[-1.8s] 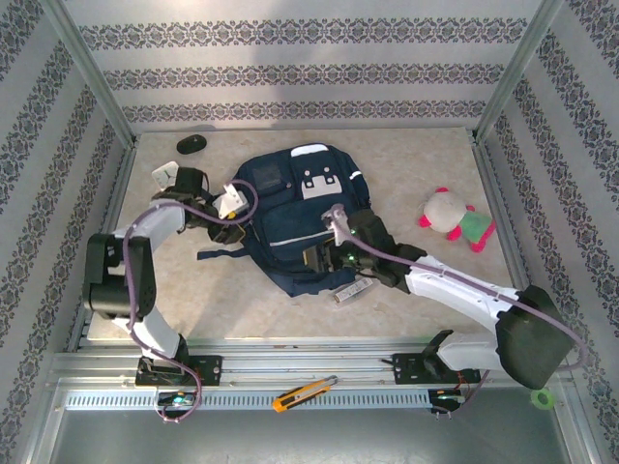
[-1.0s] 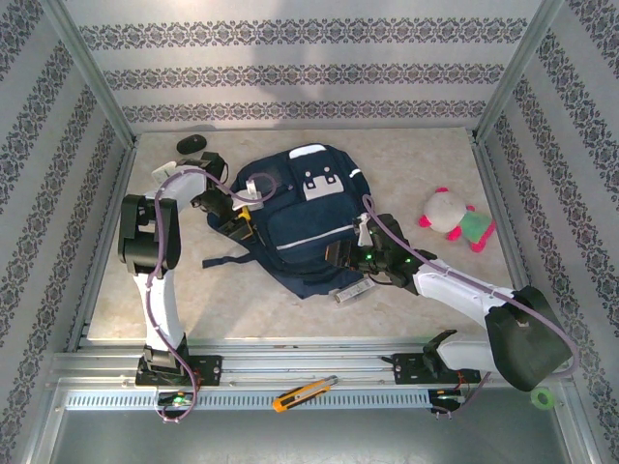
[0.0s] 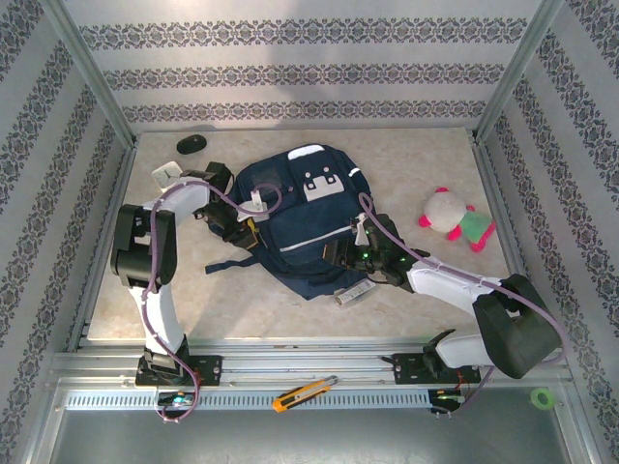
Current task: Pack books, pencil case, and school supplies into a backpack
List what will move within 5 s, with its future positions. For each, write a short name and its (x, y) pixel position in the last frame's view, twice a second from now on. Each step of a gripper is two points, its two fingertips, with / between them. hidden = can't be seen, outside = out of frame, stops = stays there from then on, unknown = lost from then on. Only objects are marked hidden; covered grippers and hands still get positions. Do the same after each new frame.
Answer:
navy blue backpack: (298, 219) (300, 219) (304, 220) (298, 218) (291, 217) (283, 217) (276, 218) (273, 218) (273, 225) stops
robot's left gripper: (256, 235)/(257, 244) (256, 241)/(256, 241) (259, 248)/(259, 248) (270, 258)/(270, 258) (290, 273)/(290, 273) (317, 261)/(324, 274) (287, 232)/(294, 263) (295, 237)/(295, 237) stops
robot's right gripper: (324, 252)/(335, 256) (324, 251)/(334, 255) (344, 254)/(354, 262) (329, 254)/(337, 260) (323, 228)/(330, 234) (323, 212)/(332, 218) (336, 217)/(348, 220) (342, 230)/(354, 232) (334, 236)/(346, 235) (317, 245)/(330, 244) (310, 238)/(320, 238)

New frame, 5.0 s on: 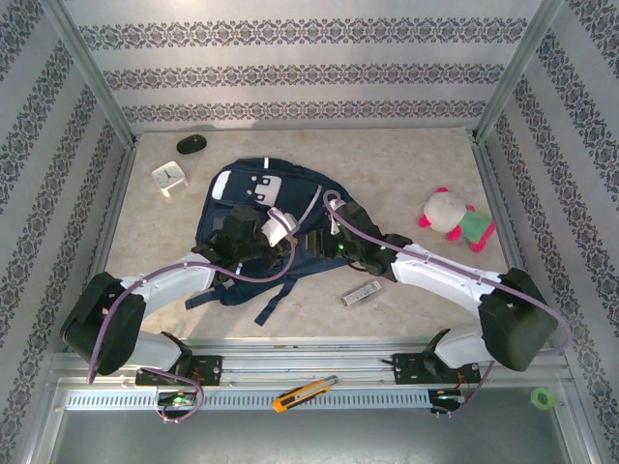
navy blue backpack: (274, 228) (273, 229) (257, 231) (257, 233) (258, 235) (259, 235) (262, 236) (273, 228) (284, 221) (288, 218) (289, 218)
robot's left gripper: (295, 237)/(297, 239) (287, 233)/(288, 235) (273, 241)/(275, 243) (274, 242)/(275, 244) (275, 241)/(276, 244) (276, 241)/(277, 244) (240, 233)/(258, 237) (215, 255)/(233, 249) (229, 224)/(254, 230) (289, 243)/(293, 264) (291, 248)/(291, 251)
robot's right gripper: (310, 239)/(320, 238) (326, 232)/(326, 232) (326, 239)/(330, 238) (297, 252)/(308, 248) (305, 240)/(306, 240) (311, 239)/(311, 239) (313, 250)/(313, 250) (298, 273)/(298, 273) (296, 269)/(296, 269) (296, 267)/(296, 267) (308, 253)/(308, 253)

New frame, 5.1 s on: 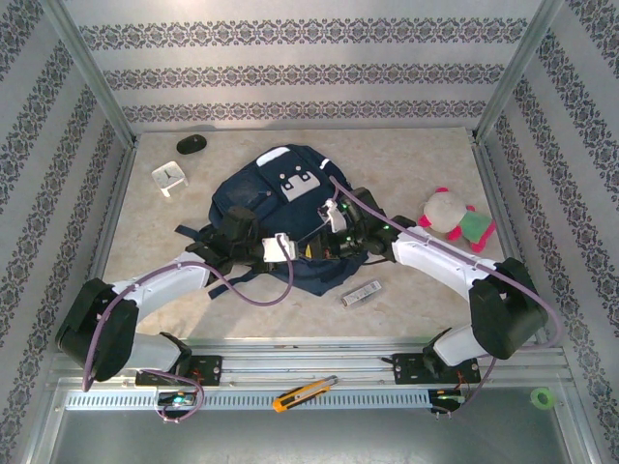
navy blue backpack: (289, 218) (285, 219) (285, 220) (285, 220) (283, 216) (281, 210) (280, 206) (281, 206) (281, 206) (278, 208) (278, 211)
robot's left gripper: (290, 249)/(290, 252) (284, 248)/(284, 251) (276, 241)/(284, 264) (271, 246)/(274, 260) (270, 223)/(279, 247) (278, 213)/(278, 213) (277, 204)/(277, 205) (281, 206)/(281, 206) (283, 207)/(283, 207) (277, 215)/(278, 215) (281, 222)/(282, 223)
robot's right gripper: (309, 253)/(309, 253) (310, 268)/(314, 268) (311, 254)/(323, 255) (310, 246)/(321, 254) (303, 217)/(307, 219) (313, 205)/(321, 209) (294, 230)/(306, 231) (285, 223)/(296, 225) (304, 218)/(304, 218) (330, 218)/(330, 218) (300, 214)/(311, 218)

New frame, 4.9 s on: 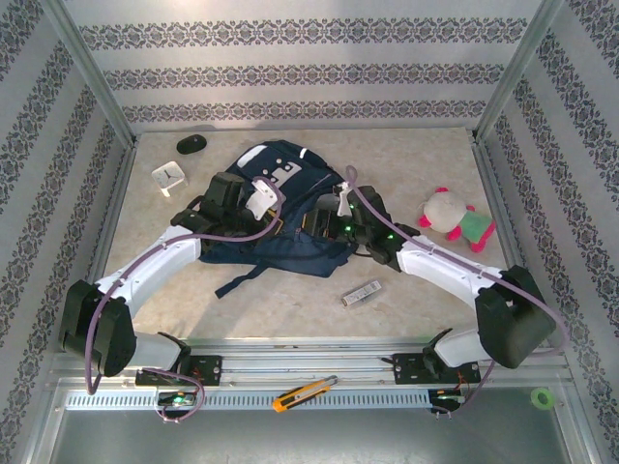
navy blue backpack: (278, 211) (278, 211) (276, 213) (276, 214) (277, 216) (278, 217) (278, 220) stops
robot's left gripper: (282, 223)/(282, 223) (280, 224)/(280, 224) (280, 221)/(280, 221) (277, 218)/(277, 218) (275, 213)/(284, 231) (290, 229)/(293, 255) (293, 241)/(294, 243) (296, 240)/(297, 242) (298, 244)/(299, 245) stops
robot's right gripper: (304, 220)/(316, 223) (302, 211)/(312, 215) (304, 244)/(317, 228) (305, 239)/(305, 239) (309, 253)/(309, 253) (309, 257)/(309, 257) (316, 260)/(323, 248) (307, 243)/(317, 242) (295, 240)/(307, 241) (307, 237)/(313, 237) (316, 238)/(324, 238)

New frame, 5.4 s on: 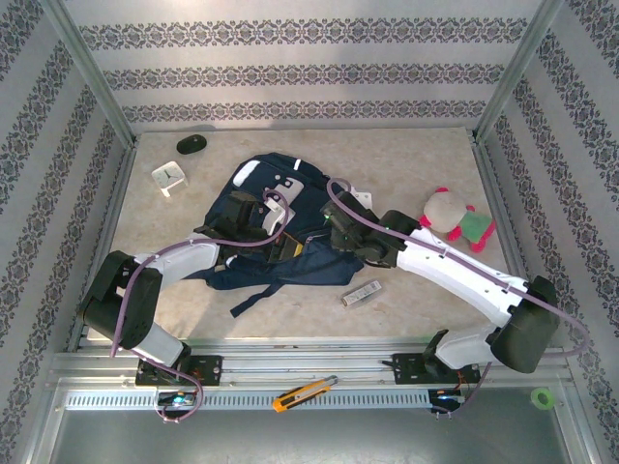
navy blue backpack: (280, 224) (280, 224) (280, 224) (280, 224) (280, 224) (285, 229) (288, 235) (288, 236) (286, 237) (280, 237) (274, 237)
robot's left gripper: (301, 246)/(302, 248) (301, 248)/(302, 250) (300, 247)/(308, 254) (307, 240)/(318, 258) (289, 236)/(292, 272) (299, 251)/(299, 252) (304, 256)/(305, 257) (304, 256)/(305, 256) (304, 255)/(305, 255) (280, 253)/(283, 263) (306, 250)/(309, 262)
robot's right gripper: (339, 231)/(351, 232) (303, 243)/(319, 246) (310, 247)/(324, 251) (327, 244)/(340, 249) (329, 245)/(342, 248) (331, 252)/(346, 254) (324, 255)/(341, 254) (336, 251)/(347, 250) (338, 251)/(338, 251) (324, 263)/(324, 263) (323, 266)/(323, 266)

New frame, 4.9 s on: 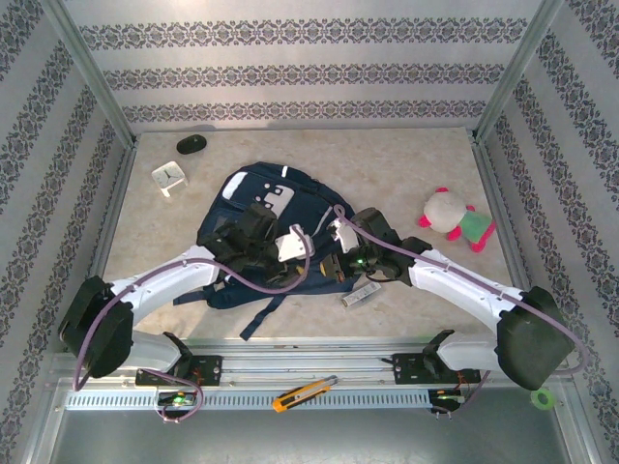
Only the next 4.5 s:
navy blue backpack: (275, 237) (273, 237) (269, 236) (263, 234) (261, 234) (254, 236) (254, 240) (250, 251) (245, 250) (242, 246)
robot's left gripper: (301, 250)/(305, 272) (300, 259)/(300, 260) (275, 255)/(276, 263) (303, 254)/(309, 277) (278, 263)/(278, 263) (292, 248)/(298, 277) (290, 258)/(290, 258) (277, 280)/(277, 280) (264, 284)/(264, 285) (249, 259)/(254, 288)
robot's right gripper: (322, 267)/(322, 267) (342, 255)/(342, 255) (328, 256)/(328, 256) (319, 263)/(319, 263) (324, 253)/(324, 253) (314, 259)/(314, 259) (324, 247)/(324, 247) (320, 234)/(320, 234) (323, 209)/(323, 209) (322, 229)/(330, 227)

